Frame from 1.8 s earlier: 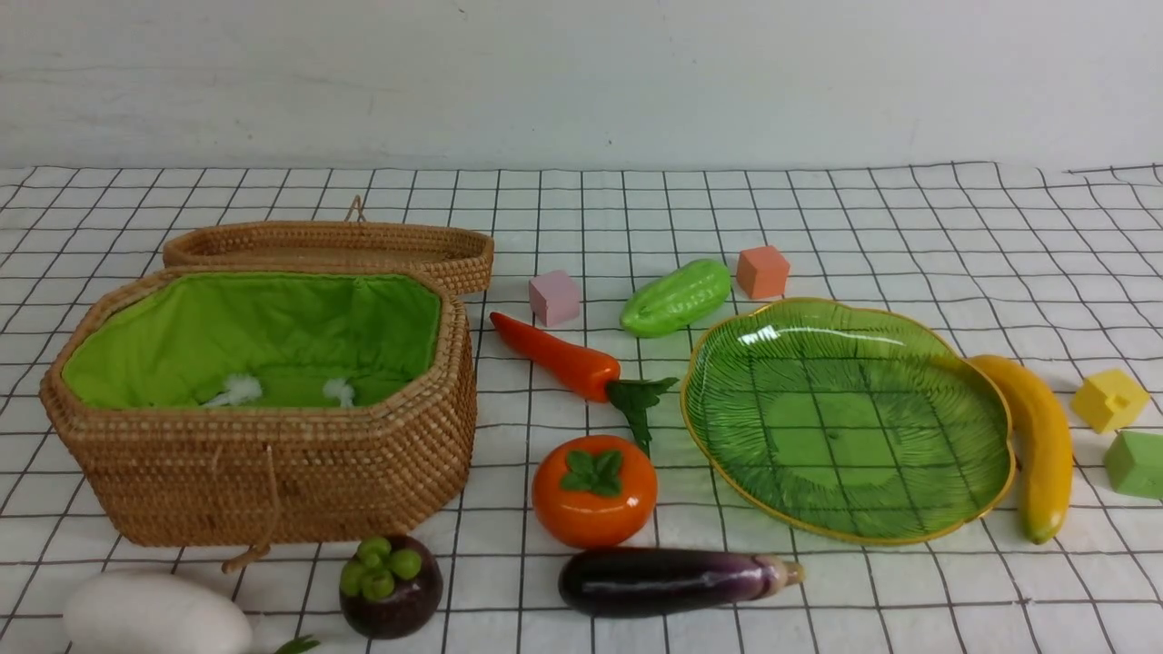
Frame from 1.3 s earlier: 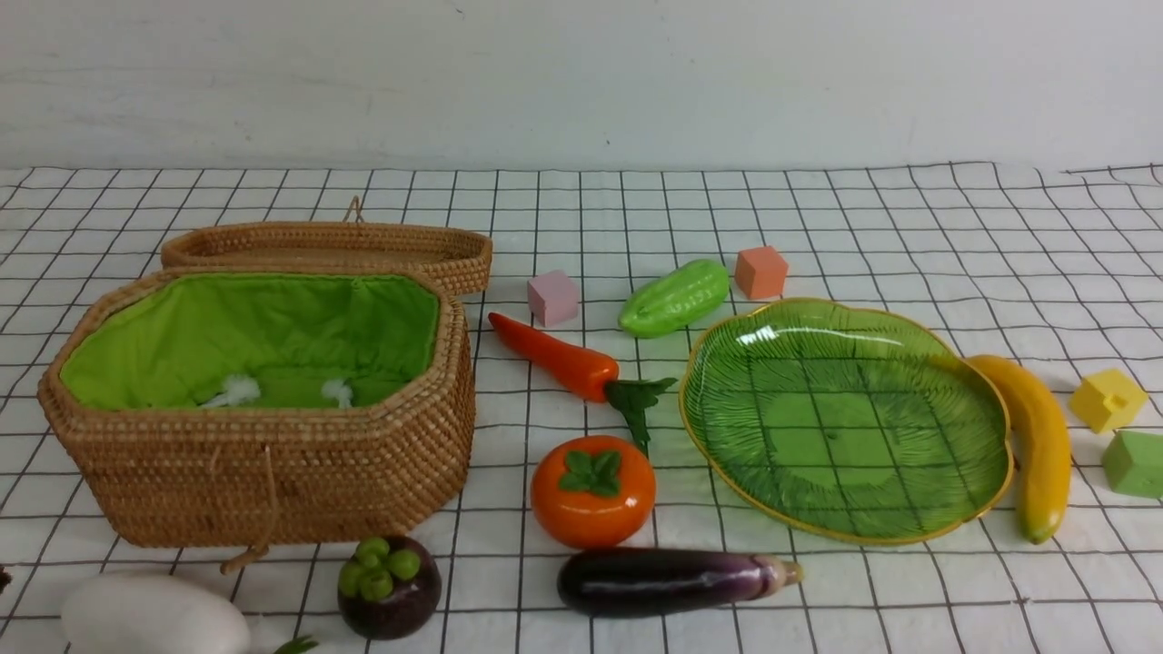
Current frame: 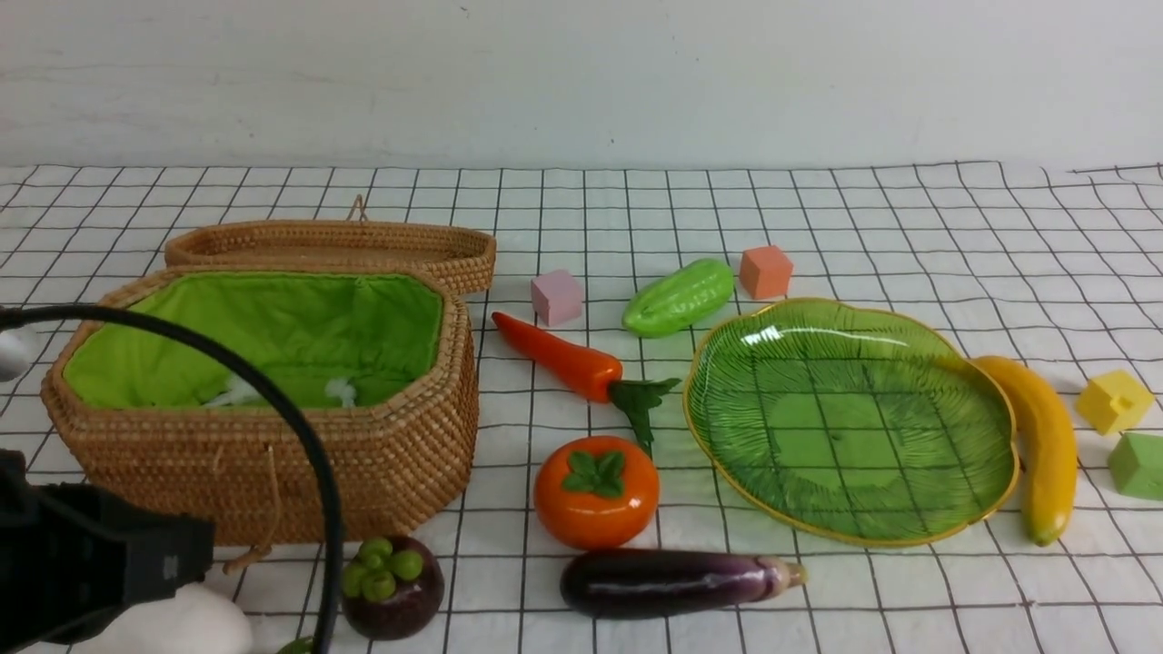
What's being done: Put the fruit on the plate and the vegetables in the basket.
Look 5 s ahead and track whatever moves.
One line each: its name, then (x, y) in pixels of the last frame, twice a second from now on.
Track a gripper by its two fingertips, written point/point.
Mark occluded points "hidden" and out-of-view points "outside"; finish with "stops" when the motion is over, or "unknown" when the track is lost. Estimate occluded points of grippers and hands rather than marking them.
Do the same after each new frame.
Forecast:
white radish: (164, 618) (164, 618) (164, 618) (164, 618) (152, 628) (124, 636) (148, 543) (203, 358) (278, 380) (300, 409) (300, 409)
robot's left gripper: (201, 549)/(201, 549) (268, 632)/(268, 632) outside (116, 639)/outside (187, 584)/outside (185, 616)/outside (156, 601)/outside (260, 254)/(285, 332) (225, 211)/(285, 302) (265, 549)/(266, 549) (306, 626)/(362, 635)

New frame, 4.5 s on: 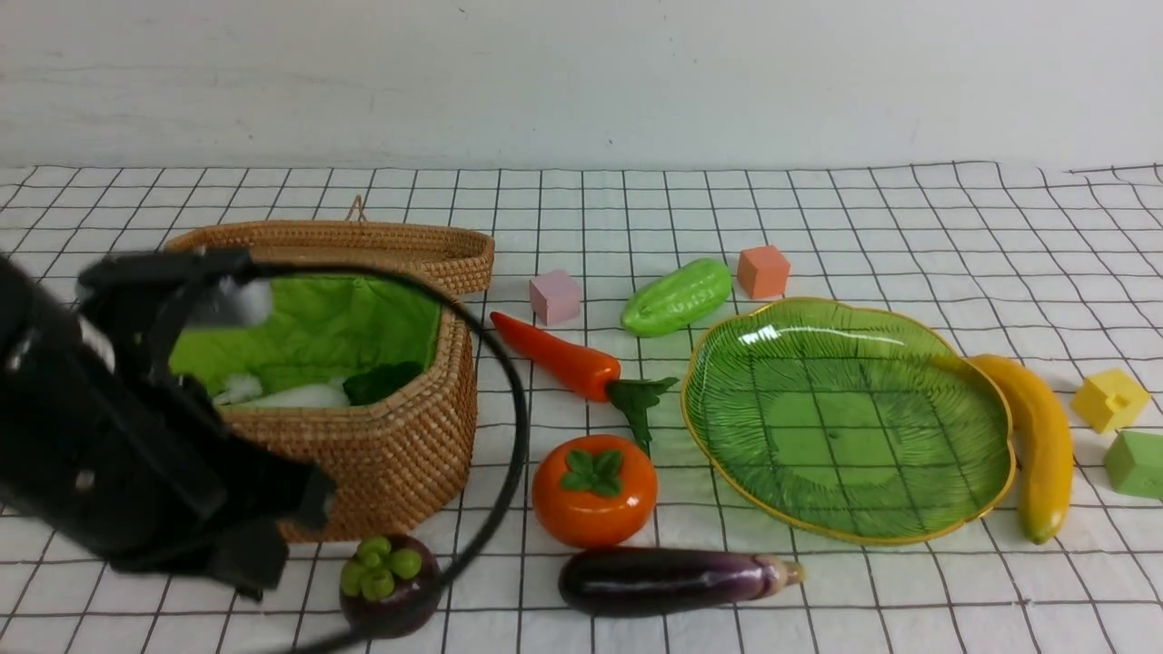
purple mangosteen: (391, 585) (391, 585) (391, 585) hidden (403, 581) (524, 549) (702, 453) (815, 435) (830, 432) stops
purple eggplant: (676, 581) (676, 581) (676, 581) (676, 581) (676, 581) (676, 581) (676, 581) (676, 581) (676, 581) (676, 583) (647, 553)
robot's left gripper: (265, 549)/(266, 549) (306, 626)/(362, 635) (335, 593)/(392, 617) (336, 566)/(419, 605) (364, 568)/(438, 609) (389, 574)/(465, 625) (772, 358)/(846, 406) (799, 388)/(881, 442) (755, 375)/(779, 413) (681, 542)/(693, 631) (677, 574)/(684, 628)

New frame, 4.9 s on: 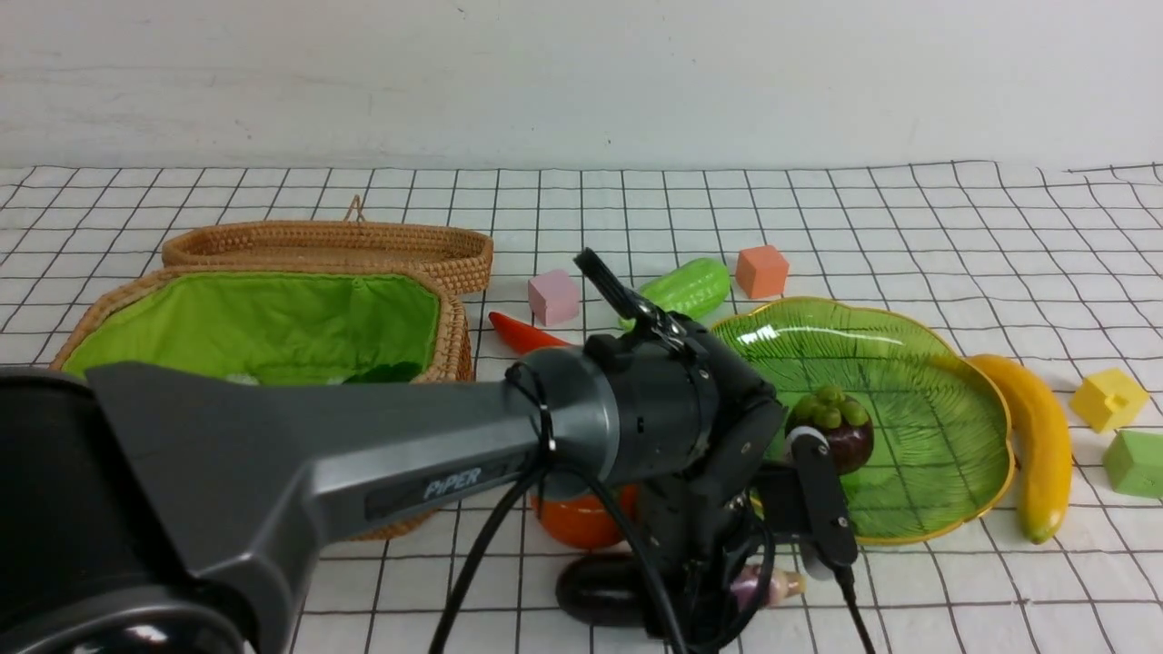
purple eggplant: (676, 589) (531, 412) (410, 346) (307, 355) hidden hidden hidden (323, 374) hidden hidden hidden
orange persimmon: (594, 490) (594, 490) (594, 490) (594, 490) (594, 490) (594, 490) (589, 485) (596, 464) (632, 434) (722, 406) (779, 387)
robot's left gripper: (680, 566)/(688, 634) (667, 474)/(687, 537) (258, 266)/(275, 317) (243, 276)/(256, 326) (333, 302)/(366, 342) (606, 470)/(622, 499) (585, 460)/(625, 545) (576, 452)/(609, 511) (621, 413)/(663, 475) (778, 314)/(830, 358) (772, 333)/(844, 399)

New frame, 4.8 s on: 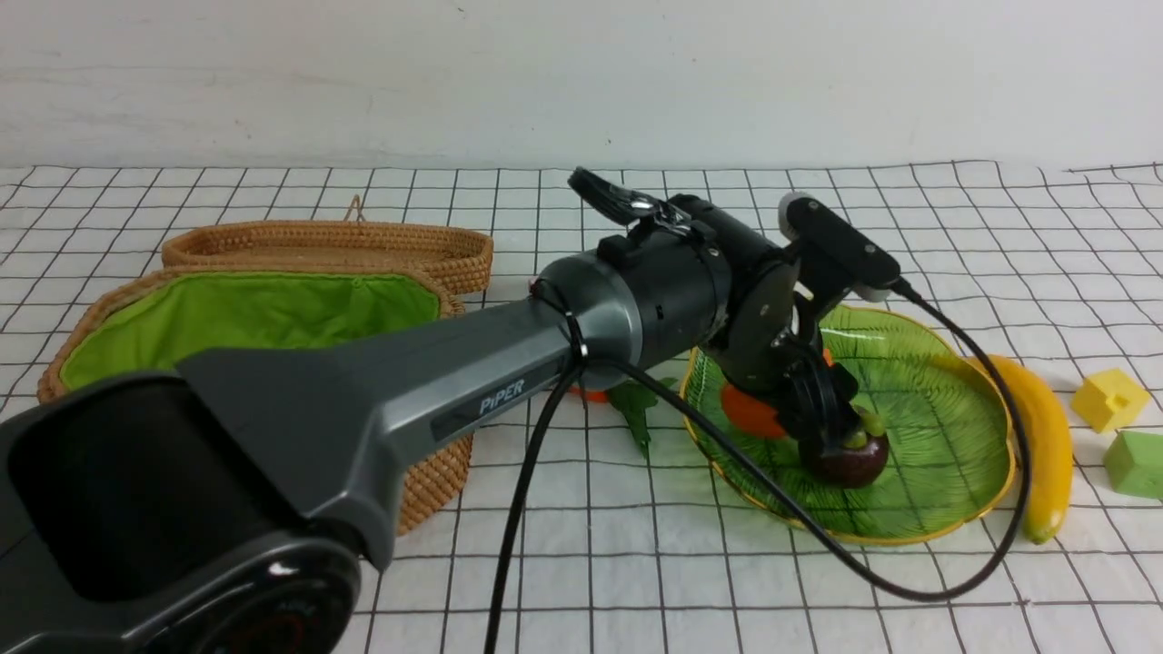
orange carrot with leaves: (576, 369) (576, 369) (576, 369) (576, 369) (572, 372) (556, 381) (654, 260) (382, 214) hidden hidden hidden
robot's left gripper: (767, 357)/(822, 407) (744, 259)/(799, 293) (597, 338)/(597, 339) (605, 331)/(611, 400) (604, 349)/(601, 407) (597, 374)/(594, 418) (700, 240)/(706, 293) (427, 183)/(448, 242) (267, 297)/(288, 346) (404, 286)/(455, 332) (549, 241)/(549, 241)

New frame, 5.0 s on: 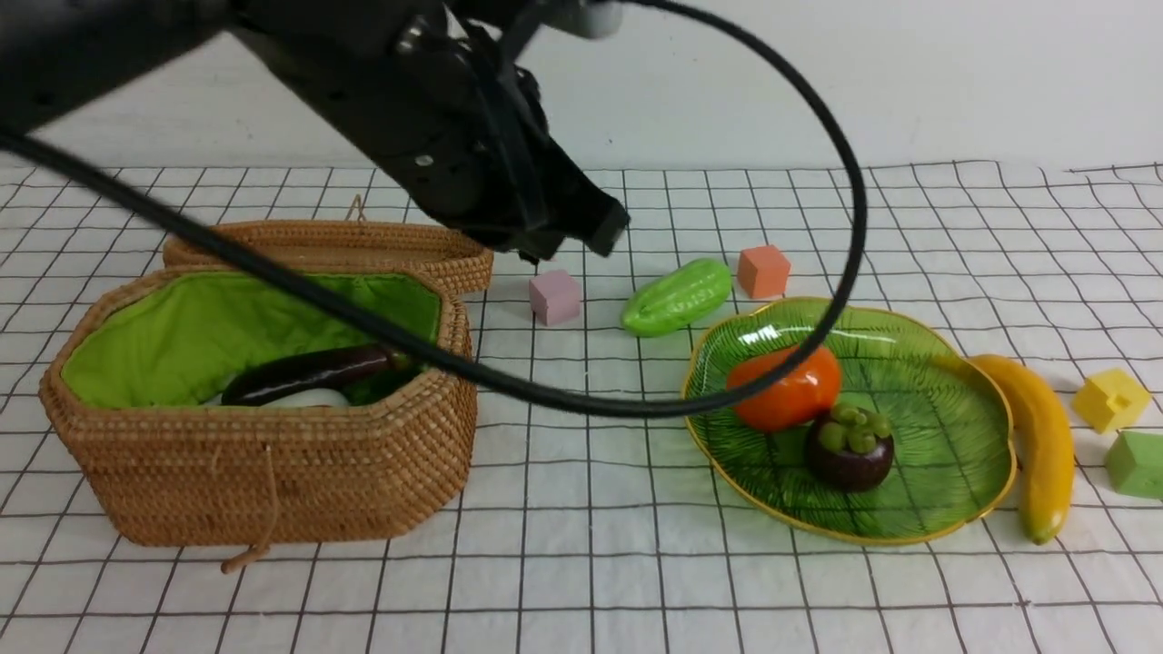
yellow banana: (1038, 440) (1038, 440) (1038, 440) (1037, 437) (1030, 409) (985, 314) (920, 385) (902, 414) stops
robot's left gripper: (549, 241)/(549, 241) (287, 390)/(287, 390) (130, 425)/(130, 425) (154, 453)/(154, 453) (159, 470)/(159, 470) (159, 471)/(159, 471) (157, 464)/(157, 464) (147, 454)/(147, 454) (133, 462)/(133, 462) (132, 466)/(133, 466) (135, 489)/(135, 490)
robot's right gripper: outside (1081, 473)/(1121, 481) (1043, 463)/(1095, 479) (1006, 475)/(1063, 492) (1014, 449)/(1059, 463) (972, 356)/(1019, 366) (894, 387)/(980, 398) (757, 241)/(779, 217) (704, 297)/(703, 249) (677, 314)/(671, 251) (673, 322)/(667, 260)

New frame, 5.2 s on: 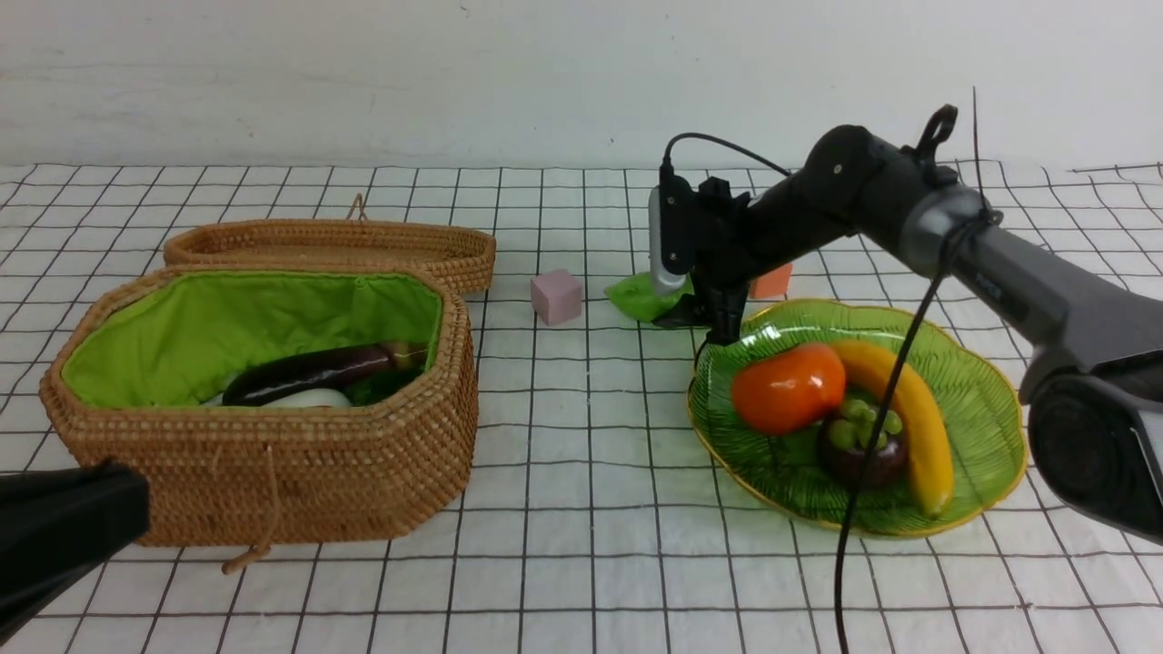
purple mangosteen: (863, 443) (890, 425) (899, 434) stops
orange persimmon: (789, 387) (798, 381) (814, 388) stops
yellow banana: (907, 412) (921, 389) (909, 380) stops
green bitter gourd: (672, 296) (672, 298) (669, 265) (712, 225) (730, 223) (636, 64) (221, 263) (245, 318) (254, 340) stops
robot's left gripper: (137, 496)/(137, 497) (138, 497)/(139, 498) (136, 493)/(138, 495) (70, 436)/(73, 438) (64, 436)/(67, 437) outside outside outside outside outside outside
robot's right gripper: (663, 326)/(660, 264) (657, 333)/(654, 274) (648, 310)/(648, 260) (681, 248)/(691, 200) (696, 243)/(709, 196) (575, 72)/(596, 33) (173, 317)/(203, 245) (338, 292)/(374, 205) (829, 118)/(864, 102) (1154, 554)/outside outside

